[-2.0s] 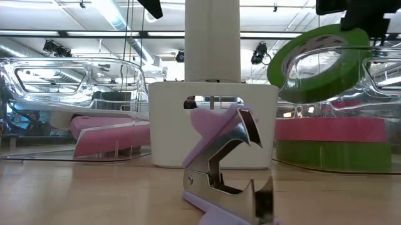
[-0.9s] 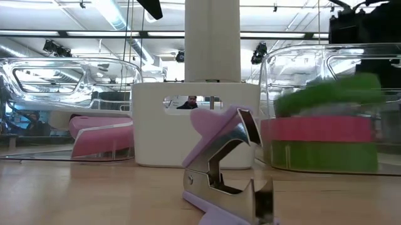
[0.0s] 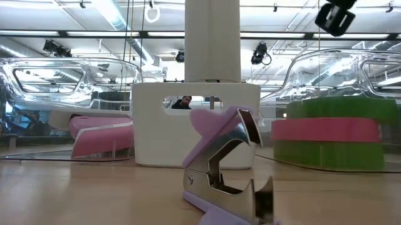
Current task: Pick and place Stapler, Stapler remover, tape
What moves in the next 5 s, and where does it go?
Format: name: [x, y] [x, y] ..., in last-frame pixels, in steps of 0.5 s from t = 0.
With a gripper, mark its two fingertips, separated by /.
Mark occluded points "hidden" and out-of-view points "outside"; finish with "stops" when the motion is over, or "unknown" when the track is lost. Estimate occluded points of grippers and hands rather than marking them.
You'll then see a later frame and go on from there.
purple staple remover: [228, 170] [228, 170] [228, 170] [228, 170] [228, 167] [226, 166] [228, 164] [258, 103] [231, 43] [192, 69] [191, 87]
robot's left gripper: outside [205, 47]/[172, 43] [216, 72]/[184, 64] [225, 119]/[190, 127] [239, 140]/[212, 153] [229, 150]/[226, 151] [235, 137]/[235, 137] [264, 78]/[264, 78] [239, 19]/[239, 19] [194, 59]/[194, 59] [199, 76]/[199, 76]

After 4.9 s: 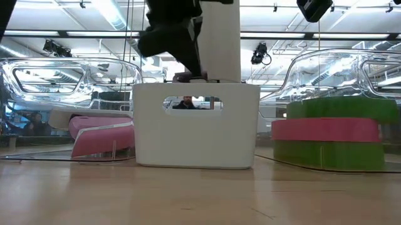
purple staple remover: [190, 83] [194, 102] hidden hidden hidden hidden hidden hidden hidden hidden hidden
robot's left gripper: [196, 72]/[196, 72] [201, 88]/[201, 89] [193, 64]/[192, 68] outside outside [78, 29]/[78, 28] [48, 93]/[47, 93] outside outside [35, 91]/[35, 89] [81, 99]/[82, 98]
robot's right gripper: outside outside outside outside outside [316, 3]/[315, 6] [314, 61]/[313, 62] [314, 64]/[313, 65] [320, 36]/[319, 39] [319, 27]/[319, 29] [316, 35]/[315, 37]

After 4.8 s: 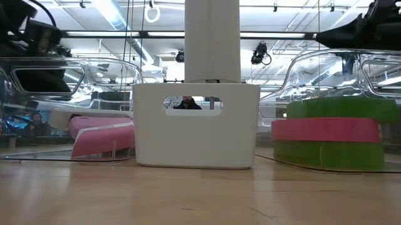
robot's left gripper: [69, 96]/[70, 94] [86, 102]/[87, 100] [86, 102]/[87, 100] [106, 62]/[105, 61] [85, 28]/[82, 27] [86, 38]/[84, 37] [86, 35]/[84, 34] stops

